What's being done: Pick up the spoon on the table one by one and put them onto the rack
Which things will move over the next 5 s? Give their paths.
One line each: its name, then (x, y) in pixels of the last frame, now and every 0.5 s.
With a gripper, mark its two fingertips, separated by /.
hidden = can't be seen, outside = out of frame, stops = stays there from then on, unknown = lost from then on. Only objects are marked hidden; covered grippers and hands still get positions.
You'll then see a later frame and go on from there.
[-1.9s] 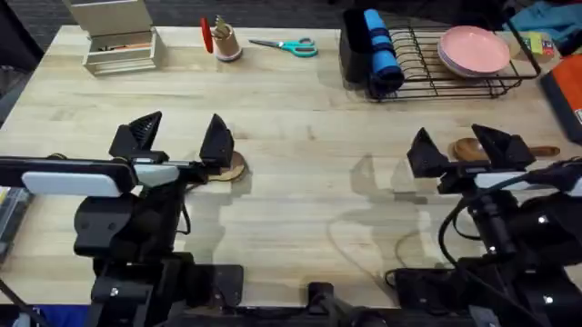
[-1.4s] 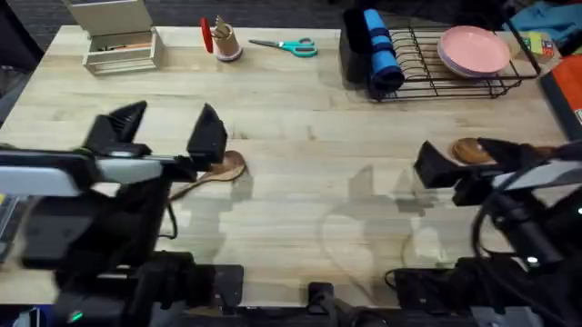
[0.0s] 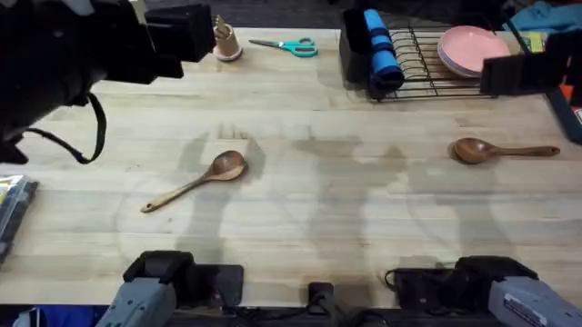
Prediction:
robot's left gripper: (122, 10)/(194, 14) (122, 9)/(194, 14) (126, 10)/(197, 14) (126, 10)/(197, 15) (126, 10)/(197, 15) (130, 19)/(199, 23) stops
robot's right gripper: (491, 70)/(565, 62) (544, 98)/outside (565, 137)/outside (565, 158)/outside (528, 159)/(530, 120) (509, 161)/(507, 126) (496, 170)/(491, 136) (496, 170)/(492, 137) (499, 170)/(496, 140) (504, 162)/(504, 153) (502, 159)/(502, 158)

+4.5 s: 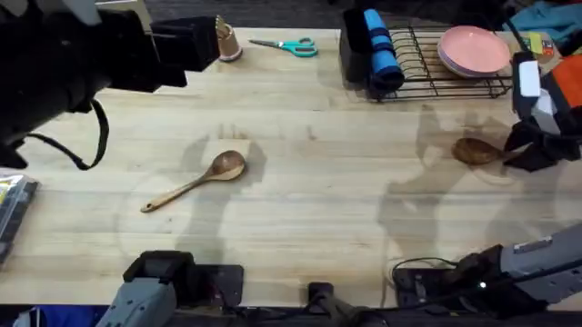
dark wooden spoon: (504, 154) (504, 158) (511, 150) (519, 140) (498, 94) (477, 64) (430, 23) (413, 7) (393, 5) (368, 4) (353, 7)
robot's right gripper: (504, 162)/(504, 153) (502, 159)/(502, 158) (499, 164)/(499, 164) (516, 140)/(516, 140) (499, 100)/(500, 100) (478, 75)/(478, 75) (430, 23)/(430, 23) outside outside outside outside

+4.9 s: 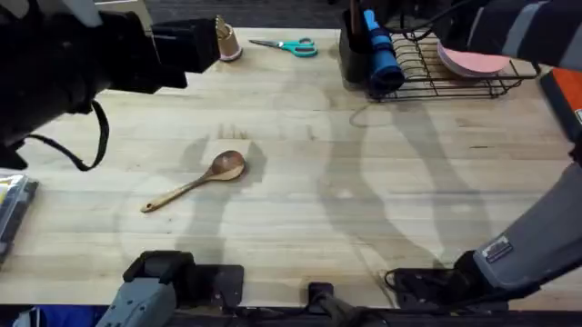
dark wooden spoon: (354, 6) (352, 11) (350, 14) (346, 17) stops
robot's left gripper: (132, 23)/(200, 28) (132, 23)/(200, 28) (132, 23)/(200, 28) (132, 23)/(200, 28) (132, 23)/(200, 28) (132, 23)/(200, 28) (132, 23)/(200, 28) (132, 23)/(200, 28) (132, 23)/(200, 28) (132, 51)/(198, 56) (145, 123)/(203, 135)
robot's right gripper: outside (347, 1)/(347, 1) (346, 9)/(347, 9) (336, 18)/(358, 4) (336, 8)/outside (364, 2)/outside (405, 4)/outside (451, 38)/(513, 10) (475, 57)/(546, 51) (476, 60)/(544, 66) (476, 59)/(544, 65)

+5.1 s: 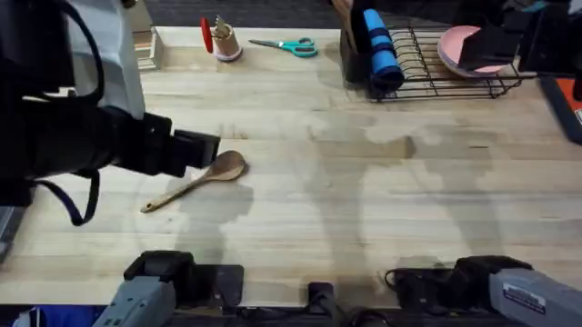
robot's left gripper: (144, 126)/(201, 140) (153, 143)/(200, 169) (171, 152)/(209, 175) (175, 158)/(211, 176) (180, 167)/(214, 187) (181, 172)/(214, 191) (182, 163)/(215, 183) (180, 171)/(213, 192) stops
robot's right gripper: (476, 59)/(544, 65) (477, 59)/(544, 65) (477, 59)/(544, 65) (477, 58)/(545, 65) (477, 59)/(546, 64) (478, 55)/(547, 59) (478, 55)/(547, 59) (478, 52)/(547, 56) (479, 49)/(548, 54) (479, 49)/(548, 53) (480, 45)/(549, 49)

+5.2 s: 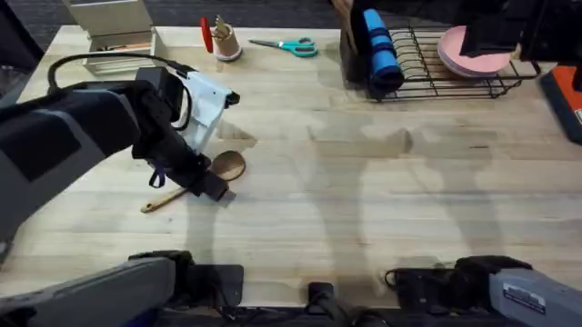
wooden spoon with light handle: (199, 181) (197, 180) (196, 175) (201, 150) (228, 105) (280, 66) (301, 54) (335, 33) (358, 13) (372, 12) (375, 23)
robot's left gripper: (182, 170)/(212, 190) (195, 178)/(197, 179) (197, 173)/(197, 173) (195, 148)/(195, 148) (228, 95)/(228, 95) (280, 63)/(280, 63) (295, 60)/(295, 60) (333, 38)/(333, 38) outside outside (383, 11)/(383, 11)

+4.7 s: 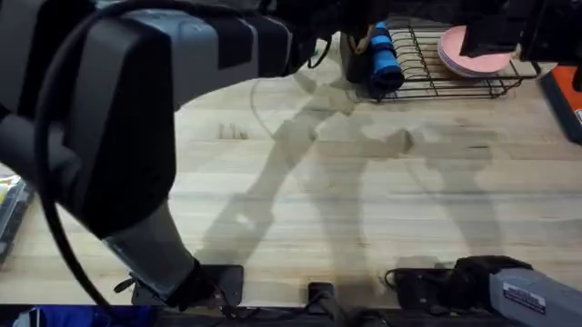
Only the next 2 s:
wooden spoon with light handle: (376, 16) (375, 27) (378, 29) stops
robot's left gripper: outside (373, 33)/(373, 33) (356, 36)/(383, 45) (349, 34)/(385, 45) (330, 25)/(368, 33)

